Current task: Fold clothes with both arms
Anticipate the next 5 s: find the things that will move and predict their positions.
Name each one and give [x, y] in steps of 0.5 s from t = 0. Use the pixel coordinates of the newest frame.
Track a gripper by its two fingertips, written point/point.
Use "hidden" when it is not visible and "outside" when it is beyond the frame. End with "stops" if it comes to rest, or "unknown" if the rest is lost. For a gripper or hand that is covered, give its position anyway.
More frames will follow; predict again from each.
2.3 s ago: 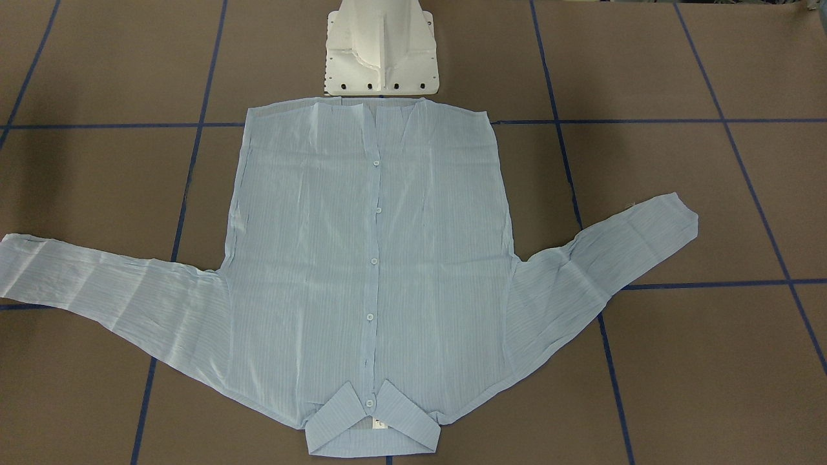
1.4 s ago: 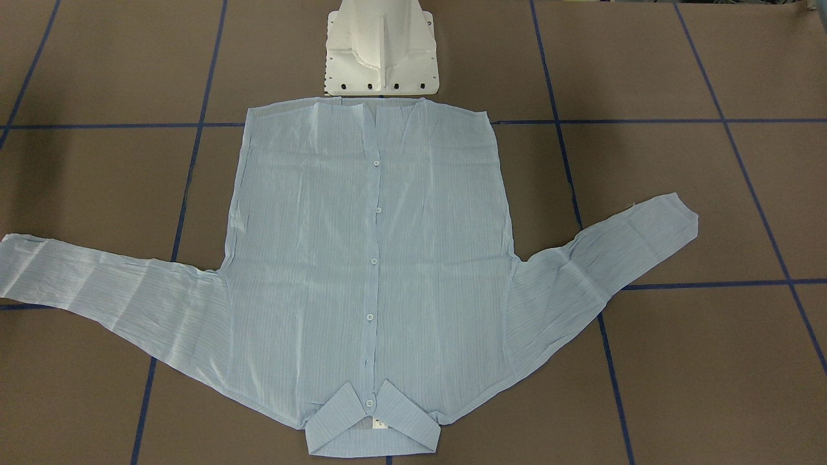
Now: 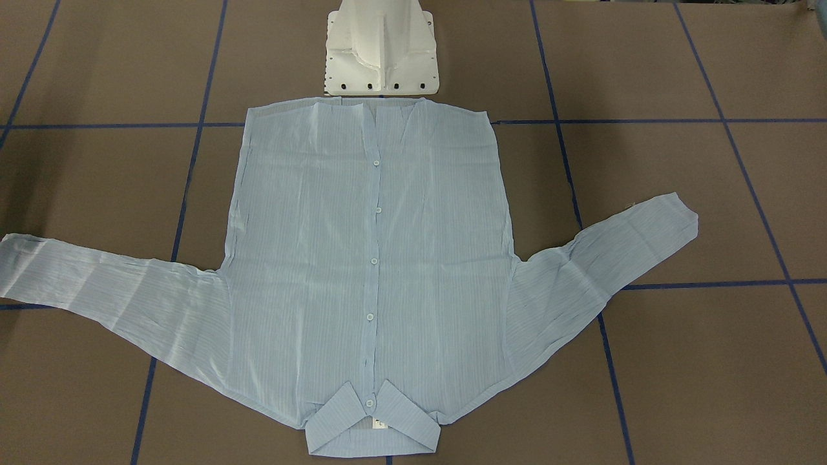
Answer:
light blue button-up shirt: [362, 271] [362, 271] [362, 271] [362, 271] [362, 271] [364, 272] [366, 272] [372, 273] [379, 273] [384, 272] [386, 272]
robot's right gripper: outside outside outside outside outside outside [18, 279]/[17, 279] [168, 269]/[167, 269] [299, 292]/[298, 292] [378, 290]/[377, 289] [418, 292]/[417, 291]

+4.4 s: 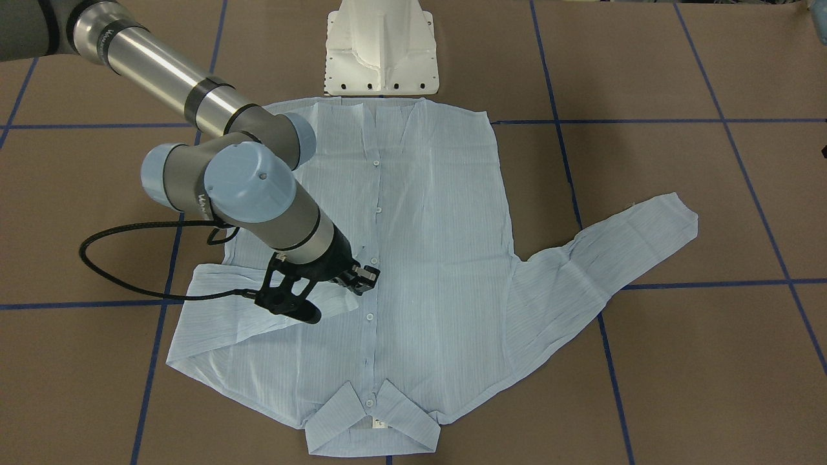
robot's left gripper: outside/[826, 157] outside/[824, 157] outside/[823, 158] outside/[797, 174] [789, 208]/[745, 199] [731, 214]/[697, 210] [712, 218]/[682, 215] [707, 222]/[683, 220] [703, 223]/[685, 221] [696, 221]/[679, 220] [680, 220]/[680, 220]
robot's right gripper: [360, 291]/[360, 291] [410, 290]/[409, 290] [427, 292]/[426, 292] [435, 290]/[433, 289] [464, 291]/[434, 280] [449, 289]/[405, 270] [408, 291]/[368, 272] [402, 293]/[361, 273] [400, 293]/[360, 273] stops

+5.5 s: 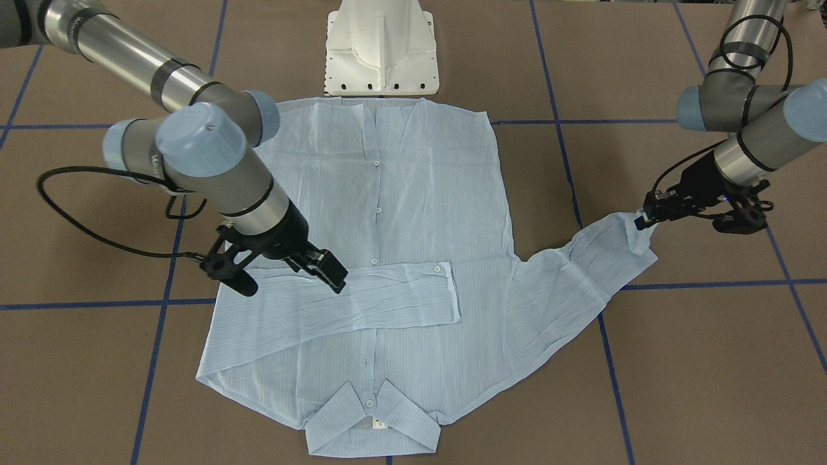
light blue button-up shirt: [385, 271] [374, 272] [370, 272] stops
robot's left gripper: [634, 227]/[634, 227] [490, 218]/[490, 218] [349, 211]/[349, 211] [293, 216]/[293, 216] [287, 211]/[276, 213] [295, 191]/[249, 195] [363, 186]/[320, 182] [426, 204]/[385, 194] [438, 205]/[398, 195] stops
robot's right gripper: [339, 289]/[301, 270] [223, 292]/[184, 276] [125, 286]/[84, 276] [96, 280]/[53, 271] [96, 278]/[53, 269] [135, 250]/[95, 240] [220, 190]/[186, 177] [258, 136]/[230, 122] [261, 117]/[236, 101] stops

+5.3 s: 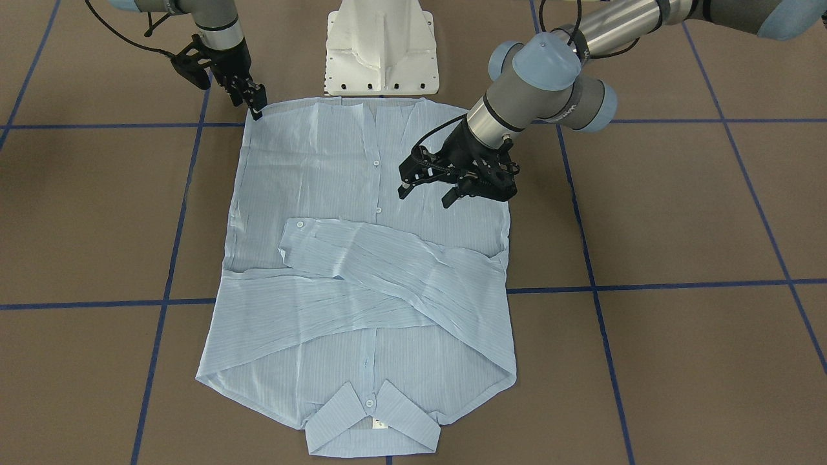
robot's left gripper: [441, 206]/[401, 196] [441, 206]/[401, 196] [446, 197]/[407, 190] [476, 157]/[439, 154] [494, 133]/[460, 136] [497, 122]/[468, 126] [490, 122]/[473, 124] [481, 118]/[481, 118] [472, 84]/[472, 84] [467, 68]/[467, 68] [473, 108]/[473, 108]
robot's right gripper: [259, 119]/[240, 106] [255, 117]/[246, 111] [251, 113]/[251, 113] [249, 113]/[249, 113] [249, 112]/[249, 112] [247, 112]/[247, 112] [248, 113]/[248, 113] [248, 112]/[248, 112] [241, 93]/[241, 93] [223, 93]/[223, 93] [197, 114]/[197, 114]

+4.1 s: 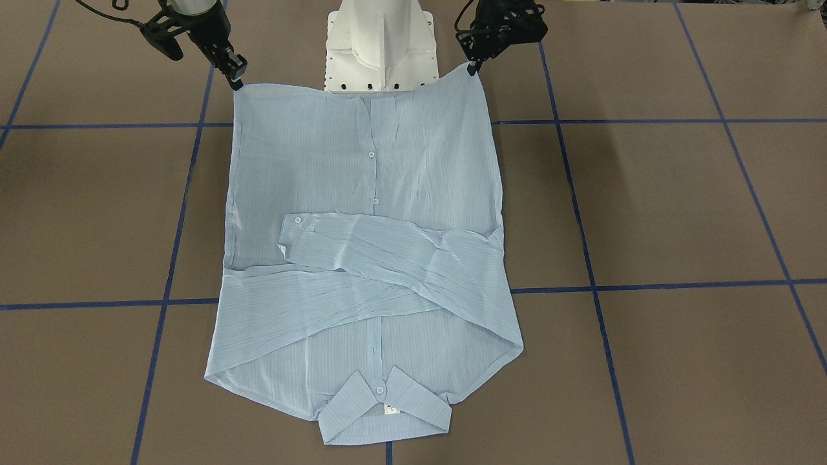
light blue button-up shirt: [366, 256] [366, 265] [366, 274] [366, 290] [366, 307] [366, 310] stops
robot's left gripper: [470, 76]/[470, 76] [466, 70]/[466, 70] [479, 121]/[479, 121] [504, 197]/[504, 197] [499, 264]/[499, 264] [505, 305]/[505, 305] [515, 332]/[514, 332] [517, 341]/[516, 341] [521, 345]/[519, 345] [541, 349]/[521, 357] [546, 350]/[525, 359]
robot's right gripper: [239, 90]/[239, 90] [217, 96]/[217, 96] [198, 122]/[198, 122] [206, 185]/[206, 185] [192, 256]/[192, 256] [197, 306]/[197, 306] [197, 336]/[197, 336] [204, 351]/[204, 351] [208, 355]/[205, 349] [223, 355]/[204, 324] [231, 271]/[208, 241]

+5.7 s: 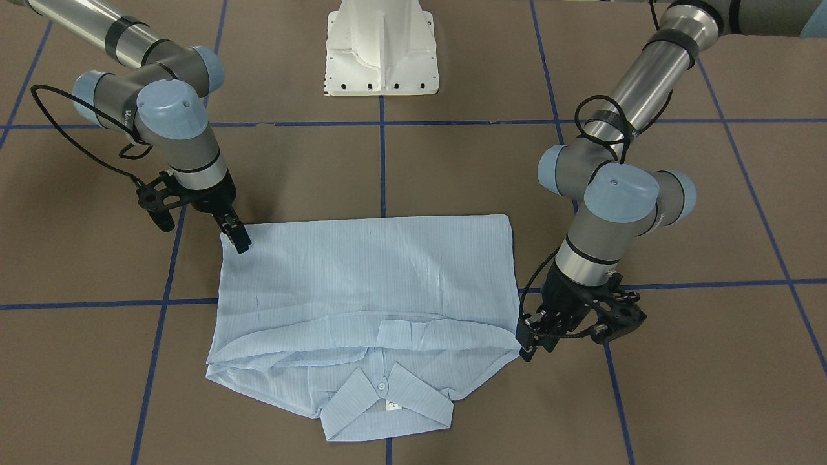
light blue button-up shirt: [366, 314] [362, 303] [358, 293] [349, 271] [326, 219] [311, 186] stops
robot's left gripper: [545, 350]/[524, 358] [545, 349]/[525, 357] [544, 348]/[524, 356] [529, 326]/[508, 332] [509, 276]/[489, 279] [485, 235]/[463, 239] [468, 198]/[446, 204] [462, 188]/[440, 196] [467, 186]/[444, 197] [465, 183]/[444, 193] [458, 186]/[449, 191]
robot's right gripper: [244, 251]/[223, 223] [242, 245]/[230, 229] [242, 224]/[242, 224] [256, 143]/[256, 143] [266, 69]/[266, 69] [275, 66]/[263, 56] [269, 107]/[246, 80] [264, 145]/[245, 117] [264, 152]/[245, 124] [269, 162]/[251, 133] [270, 164]/[251, 135]

